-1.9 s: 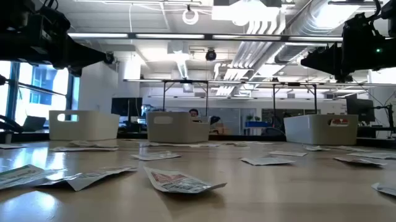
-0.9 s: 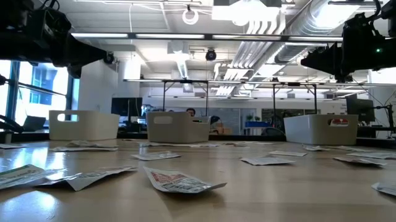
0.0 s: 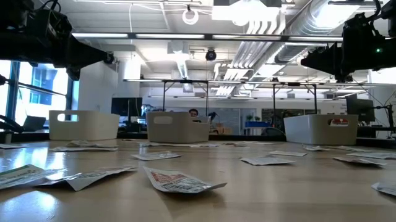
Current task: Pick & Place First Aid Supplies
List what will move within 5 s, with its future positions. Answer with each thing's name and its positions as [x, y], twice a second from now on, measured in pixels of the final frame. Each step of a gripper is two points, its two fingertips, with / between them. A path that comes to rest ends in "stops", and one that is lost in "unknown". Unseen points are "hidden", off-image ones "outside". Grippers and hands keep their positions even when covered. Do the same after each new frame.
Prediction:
white first aid packet: [234, 144] [234, 144] [234, 144] [234, 144] [234, 144] [234, 144] [234, 144] [234, 144] [234, 144] [234, 144] [229, 136]
robot's right gripper: [300, 62]/[300, 62] [300, 62]/[300, 62] [300, 62]/[300, 62] [302, 52]/[302, 52] [292, 45]/[291, 45] [257, 61]/[257, 61] [227, 113]/[230, 112] [218, 137]/[222, 135] [220, 140]/[222, 138] [222, 146]/[224, 143] [226, 146]/[226, 146]

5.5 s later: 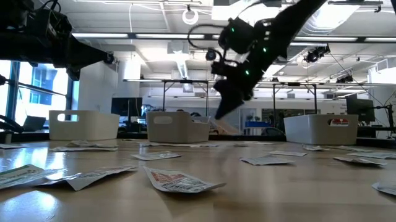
white plastic basket: [178, 128] [178, 128] [178, 128] [178, 128] [179, 128] [184, 128] stops
white first aid packet: [224, 126] [181, 95] hidden hidden hidden hidden hidden hidden hidden hidden hidden
robot's right gripper: [214, 116]/[214, 116] [169, 89]/[169, 89] [180, 115]/[182, 115] [161, 98]/[167, 98] [178, 114]/[184, 110] [194, 104]/[200, 99] [194, 92]/[199, 89] [259, 86]/[260, 87] [332, 135]/[330, 130] [305, 132]/[299, 129] [310, 143]/[304, 140]

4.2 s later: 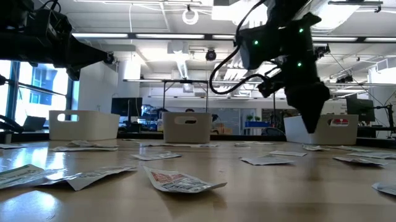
white first aid packet: [316, 148] [314, 148] [312, 148] [311, 148] [310, 148] [309, 148] [308, 147] [306, 147] [303, 147] [298, 147] [277, 137]
robot's right gripper: [313, 132]/[310, 126] [301, 133]/[295, 130] [311, 145]/[305, 142] [305, 148]/[300, 145] [303, 148]/[300, 147] [307, 146]/[304, 143] [310, 146]/[306, 143] [309, 145]/[305, 143] [302, 147]/[299, 146] [298, 147]/[297, 147] [282, 141]/[282, 141]

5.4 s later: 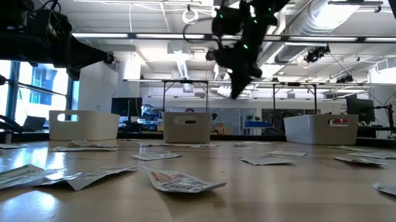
white first aid packet: [231, 99] [200, 116] hidden hidden hidden hidden hidden hidden hidden hidden hidden
white first aid packet: [187, 146] [187, 146] [187, 146] [187, 146] [187, 146] [187, 146] [185, 147] [183, 148] [182, 145] [183, 125] [182, 99]
robot's right gripper: [230, 99]/[230, 99] [198, 114]/[198, 114] [198, 125]/[199, 124] [182, 86]/[184, 85] [163, 126]/[167, 123] [168, 146]/[171, 144] [167, 142]/[168, 140] [155, 145]/[160, 142] [164, 156]/[167, 154] [166, 148]/[166, 148] [162, 72]/[162, 72]

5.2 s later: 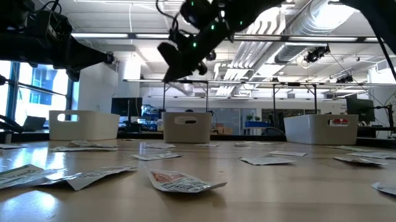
white first aid packet: [180, 88] [184, 122] hidden hidden hidden hidden hidden hidden hidden hidden hidden
robot's right gripper: [166, 81]/[166, 81] [177, 114]/[178, 114] [178, 80]/[185, 81] [256, 60]/[258, 65] outside/[375, 40] outside outside outside outside outside outside

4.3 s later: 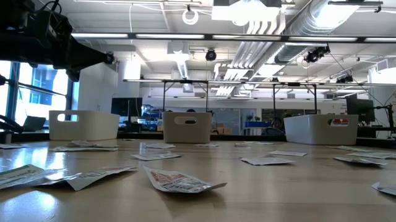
robot's right gripper: outside outside outside [219, 88]/[219, 88] [182, 86]/[182, 86] [193, 118]/[193, 118] [195, 119]/[197, 119] [246, 67]/[245, 70] outside outside outside

